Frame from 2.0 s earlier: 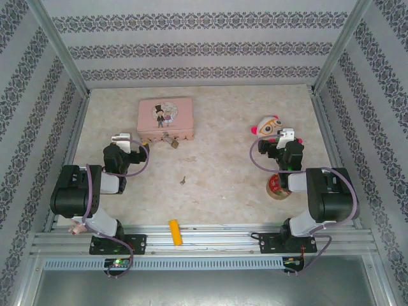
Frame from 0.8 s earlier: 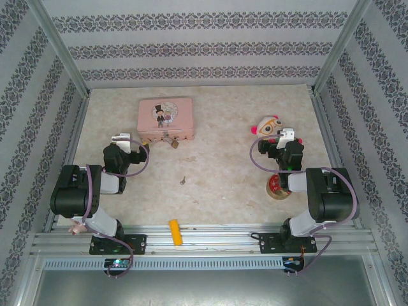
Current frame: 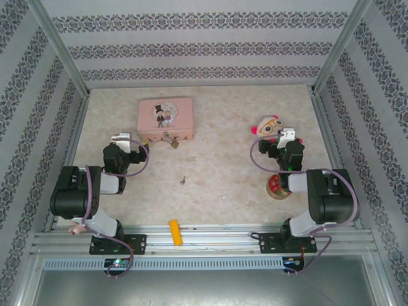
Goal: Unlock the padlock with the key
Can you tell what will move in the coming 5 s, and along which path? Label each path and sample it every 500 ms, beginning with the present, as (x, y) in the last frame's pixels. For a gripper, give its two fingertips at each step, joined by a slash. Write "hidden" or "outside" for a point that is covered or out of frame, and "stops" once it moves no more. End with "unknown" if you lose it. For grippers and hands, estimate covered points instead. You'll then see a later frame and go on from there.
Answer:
pink tin box: (166, 119) (166, 119) (166, 119) (166, 119) (166, 119) (166, 120) (168, 124) (168, 129) (169, 135) stops
brass padlock: (173, 143) (173, 143) (173, 143) (173, 143) (173, 143) (174, 143) (176, 147) (178, 154) (179, 160) stops
robot's left gripper: (123, 142)/(144, 143) (112, 135)/(135, 134) (113, 133)/(133, 128) (125, 127)/(142, 118) (134, 128)/(146, 121) (138, 131)/(146, 126) (143, 137)/(148, 134) (141, 153)/(148, 148) (142, 152)/(150, 147) (141, 151)/(154, 142) (130, 146)/(148, 135)
robot's right gripper: (264, 137)/(286, 137) (277, 130)/(300, 135) (268, 134)/(292, 140) (222, 129)/(244, 132) (192, 118)/(208, 123) (185, 121)/(194, 124) (190, 125)/(197, 127) (190, 139)/(198, 141) (189, 136)/(199, 138) (191, 130)/(204, 132) (196, 160)/(208, 159)

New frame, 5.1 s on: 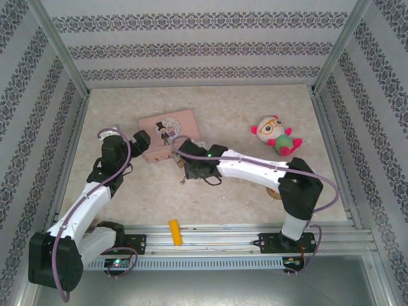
small metal key: (183, 180) hidden hidden hidden hidden hidden hidden hidden (190, 180) hidden (197, 153)
robot's left gripper: (127, 145)/(145, 134) (121, 152)/(139, 141) (121, 154)/(139, 142) (122, 155)/(139, 143) (122, 155)/(139, 143) (122, 155)/(140, 144) (123, 155)/(141, 144) (123, 155)/(141, 144) (127, 154)/(145, 145) (139, 143)/(156, 139) (150, 135)/(164, 139)
robot's right gripper: (192, 171)/(203, 169) (178, 182)/(188, 180) (180, 183)/(189, 181) (192, 183)/(197, 182) (191, 177)/(197, 175) (186, 179)/(192, 178) (188, 182)/(193, 181) (188, 181)/(188, 181) (192, 178)/(192, 178) (189, 162)/(189, 162) (196, 149)/(196, 149)

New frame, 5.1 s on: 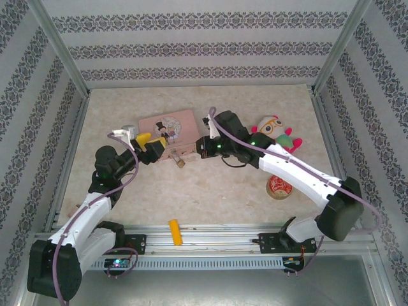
small metal key: (197, 153) (197, 146) (198, 141) (197, 141) (197, 142) (199, 141) (205, 137) (203, 139) (200, 140) stops
robot's left gripper: (151, 135)/(164, 139) (184, 149)/(191, 160) (193, 145)/(200, 154) (198, 139)/(203, 148) (201, 140)/(203, 143) (199, 141)/(199, 142) (199, 138)/(199, 139) (200, 139)/(200, 139) (194, 133)/(199, 141) (181, 136)/(196, 157) (185, 133)/(196, 143)
robot's right gripper: (197, 147)/(197, 147) (202, 139)/(202, 139) (201, 138)/(201, 138) (200, 138)/(200, 138) (198, 139)/(199, 139) (198, 139)/(200, 139) (206, 136)/(212, 138) (197, 139)/(204, 142) (197, 141)/(197, 141) (209, 134)/(209, 134) (205, 144)/(205, 144)

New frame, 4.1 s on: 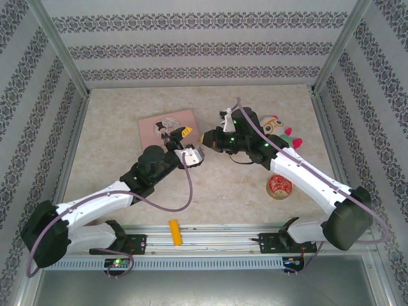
small metal key: (200, 141) (198, 141) (197, 141) (196, 142) (194, 141) (193, 141) (192, 142) (189, 143) (193, 154) (193, 158) (192, 160)
robot's left gripper: (192, 131)/(203, 149) (179, 137)/(194, 155) (188, 134)/(195, 140) (191, 135)/(193, 139) (191, 138)/(193, 141) (191, 139)/(193, 141) (192, 141)/(192, 141) (186, 141)/(186, 141) (193, 153)/(193, 153) (192, 158)/(193, 158) (191, 158)/(191, 158)
robot's right gripper: (201, 140)/(202, 140) (208, 137)/(208, 137) (203, 143)/(203, 143) (198, 142)/(198, 142) (197, 141)/(197, 141) (195, 142)/(195, 142) (194, 142)/(194, 142) (204, 140)/(208, 137) (209, 147)/(214, 142) (195, 161)/(202, 155) (197, 158)/(203, 153)

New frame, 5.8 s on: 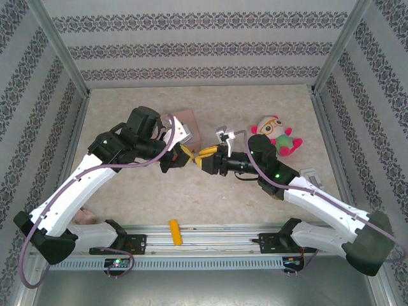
small metal key: (193, 159) (193, 158) (193, 157) (193, 156) (194, 155) (203, 155) (213, 159) (214, 163) stops
robot's left gripper: (192, 158)/(192, 158) (192, 156)/(192, 156) (192, 156)/(192, 156) (190, 154)/(190, 154) (186, 146)/(190, 154) (163, 128)/(181, 136) (158, 158)/(179, 155) (159, 163)/(180, 156) (164, 162)/(185, 156) (164, 166)/(181, 161) (167, 168)/(183, 164)
robot's right gripper: (196, 159)/(199, 155) (193, 162)/(195, 158) (192, 162)/(193, 160) (194, 159)/(194, 159) (194, 159)/(194, 159) (206, 155)/(206, 155) (215, 166)/(215, 166) (216, 168)/(216, 168) (218, 166)/(218, 166) stops

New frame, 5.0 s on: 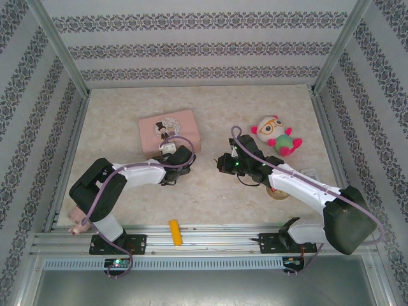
small metal key: (216, 161) (216, 160) (216, 160) (215, 160) (216, 161) (212, 166) (203, 174) (200, 173) (197, 171) stops
robot's left gripper: (166, 168)/(182, 164) (171, 163)/(184, 161) (171, 162)/(181, 161) (172, 163)/(179, 162) (174, 163)/(179, 162) (183, 165)/(189, 163) (187, 165)/(192, 162) stops
robot's right gripper: (218, 164)/(218, 164) (218, 164)/(218, 164) (218, 163)/(218, 163) (218, 163)/(218, 163) (218, 162)/(218, 163) (216, 171)/(216, 171) (205, 177)/(205, 177) (201, 176)/(201, 176) (199, 175)/(199, 175) stops

